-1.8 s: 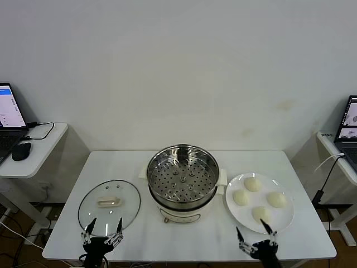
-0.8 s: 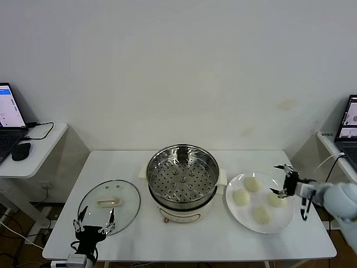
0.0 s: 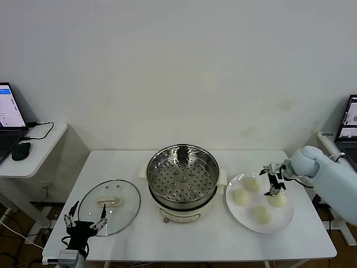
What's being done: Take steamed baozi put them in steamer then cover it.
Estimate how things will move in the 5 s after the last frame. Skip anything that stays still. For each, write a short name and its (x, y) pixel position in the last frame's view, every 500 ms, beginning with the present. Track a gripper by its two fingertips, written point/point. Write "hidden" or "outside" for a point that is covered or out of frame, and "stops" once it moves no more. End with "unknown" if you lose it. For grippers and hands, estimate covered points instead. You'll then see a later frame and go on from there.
white baozi: (253, 184) (253, 184) (252, 184) (254, 173) (249, 159) (216, 137) (186, 148) (179, 158) (180, 161) stops
robot's left gripper: (79, 201)/(106, 203) (78, 200)/(105, 203) (78, 200)/(105, 203) (78, 199)/(105, 202) (81, 199)/(107, 202) (77, 198)/(103, 200) (72, 197)/(99, 199) (71, 197)/(99, 198) (71, 196)/(98, 197) (71, 193)/(98, 195) (70, 193)/(97, 195)
robot's right gripper: (259, 175)/(263, 194) (255, 175)/(258, 191) (254, 179)/(257, 192) (255, 173)/(258, 185) (247, 139)/(250, 152) (200, 131)/(207, 144) (176, 148)/(187, 156) (176, 157)/(188, 162) (175, 150)/(193, 159) (214, 141)/(226, 160) (250, 167)/(259, 188)

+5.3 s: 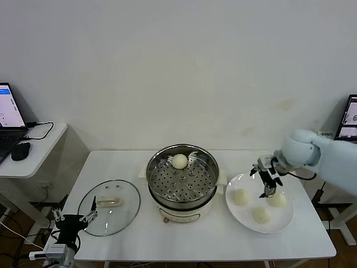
white baozi: (241, 197) (241, 197) (241, 197) (244, 192) (242, 175) (221, 154) (188, 158) (172, 168) (169, 171) (165, 175) (165, 175)
robot's right gripper: (253, 180)/(260, 200) (248, 184)/(253, 203) (242, 188)/(247, 206) (243, 189)/(247, 202) (248, 165)/(251, 179) (216, 145)/(218, 160) (183, 155)/(185, 169) (170, 167)/(171, 181) (169, 164)/(171, 183) (202, 154)/(208, 174) (251, 173)/(260, 194)

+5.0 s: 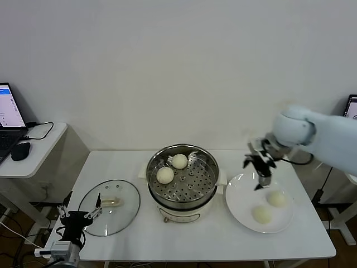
white baozi: (262, 214) (262, 214) (262, 214) (262, 214) (262, 213) (259, 204) (235, 177) (212, 150) (187, 172) (182, 187) (182, 192)
robot's left gripper: (73, 191)/(100, 192) (75, 192)/(103, 194) (75, 193)/(102, 195) (75, 194)/(102, 195) (74, 194)/(102, 195) (74, 192)/(102, 193) (74, 189)/(102, 192) (70, 187)/(99, 189) (66, 188)/(95, 188) stops
robot's right gripper: (251, 173)/(260, 194) (265, 193)/(274, 215) (266, 203)/(273, 224) (264, 207)/(269, 226) (263, 208)/(267, 221) (266, 198)/(269, 210) (255, 156)/(257, 168) (206, 148)/(212, 160) (180, 172)/(191, 180) (176, 186)/(190, 192) (174, 190)/(194, 195)

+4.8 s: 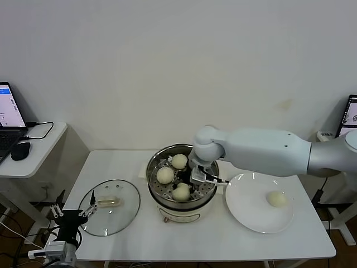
white baozi: (277, 199) (277, 199) (277, 199) (277, 199) (277, 199) (277, 199) (277, 199) (277, 198) (277, 192) (268, 173) (235, 151)
robot's left gripper: (65, 189)/(94, 189) (67, 189)/(95, 189) (67, 187)/(96, 188) (71, 185)/(99, 187) (72, 188)/(100, 190) (71, 190)/(99, 192) (71, 191)/(99, 193) (72, 191)/(99, 192) (72, 190)/(100, 192) (74, 187)/(102, 189) (73, 185)/(101, 187)
robot's right gripper: (175, 191)/(190, 196) (179, 180)/(200, 187) (194, 152)/(213, 164) (235, 150)/(248, 170) (265, 170)/(275, 190) (277, 184)/(286, 204) (278, 191)/(285, 209) (277, 192)/(282, 207) (278, 188)/(282, 201) (269, 165)/(273, 179) (226, 144)/(228, 158)

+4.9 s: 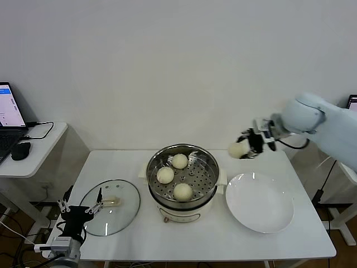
white baozi: (238, 150) (222, 158) (207, 166) (198, 173) (198, 176) stops
robot's left gripper: (74, 185)/(101, 187) (73, 185)/(101, 186) (71, 185)/(99, 186) (72, 185)/(100, 186) (71, 184)/(100, 186) (71, 184)/(100, 185) (79, 186)/(107, 188) (77, 187)/(103, 194) (88, 193)/(102, 206) (101, 192)/(108, 206) (103, 185)/(108, 199)
robot's right gripper: (235, 144)/(238, 159) (206, 152)/(207, 166) (203, 161)/(203, 175) (202, 161)/(201, 180) (203, 150)/(202, 171) (214, 138)/(204, 158) (236, 126)/(217, 142) (288, 168)/(264, 174) (314, 194)/(288, 194) (326, 209)/(298, 206) (329, 215)/(301, 211)

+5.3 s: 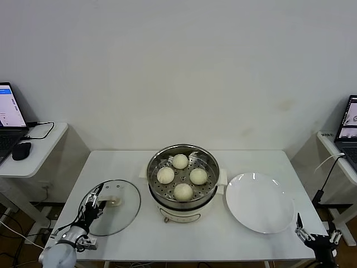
glass lid with cream handle: (109, 208) (109, 208) (106, 206) (95, 197) (92, 176) (133, 166) (166, 166) (183, 171) (184, 172) stops
robot's left gripper: (103, 183)/(108, 196) (106, 182)/(109, 193) (106, 188)/(107, 190) (92, 179)/(93, 180) (86, 150)/(87, 152) (131, 142)/(132, 143) (166, 142)/(166, 144) (184, 147)/(184, 148) (184, 147)/(184, 149) (184, 148)/(185, 150) (185, 150)/(185, 151)
robot's right gripper: (327, 216)/(299, 213) (323, 216)/(296, 213) (319, 216)/(292, 213) (315, 214)/(288, 213) (306, 210)/(280, 210) (295, 209)/(270, 210) (289, 211)/(264, 213) (286, 211)/(262, 214) (286, 212)/(261, 215) stops

